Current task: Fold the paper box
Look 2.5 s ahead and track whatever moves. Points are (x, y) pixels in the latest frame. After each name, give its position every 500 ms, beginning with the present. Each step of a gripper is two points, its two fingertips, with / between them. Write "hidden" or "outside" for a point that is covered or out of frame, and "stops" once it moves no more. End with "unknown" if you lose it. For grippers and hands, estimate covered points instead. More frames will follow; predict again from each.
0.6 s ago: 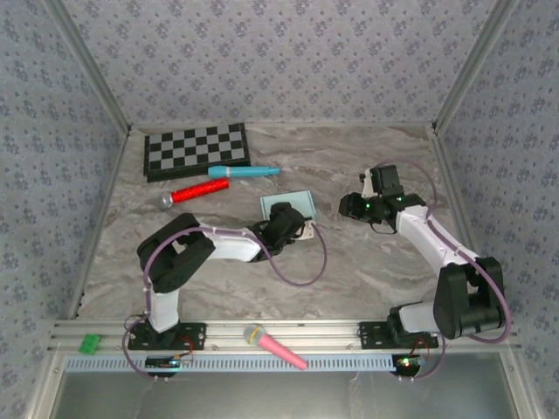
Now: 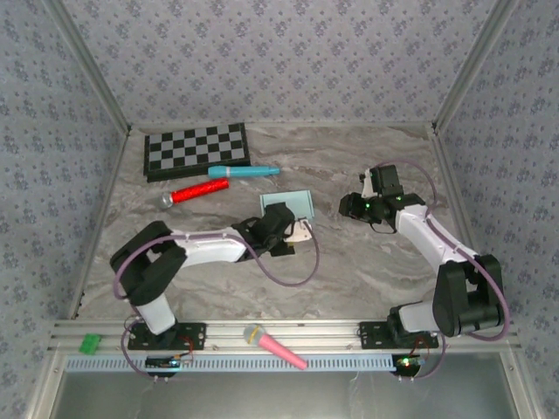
robot's left gripper: (283, 210)/(290, 240) (241, 189)/(263, 211) (171, 186)/(204, 189) (143, 202)/(174, 196) (165, 198)/(194, 199) (165, 204)/(195, 204)
robot's right gripper: (342, 208)/(353, 211) (344, 207)/(355, 210) (367, 198)/(379, 202) (388, 200)/(403, 203) (383, 196)/(399, 197) (379, 201)/(398, 202)

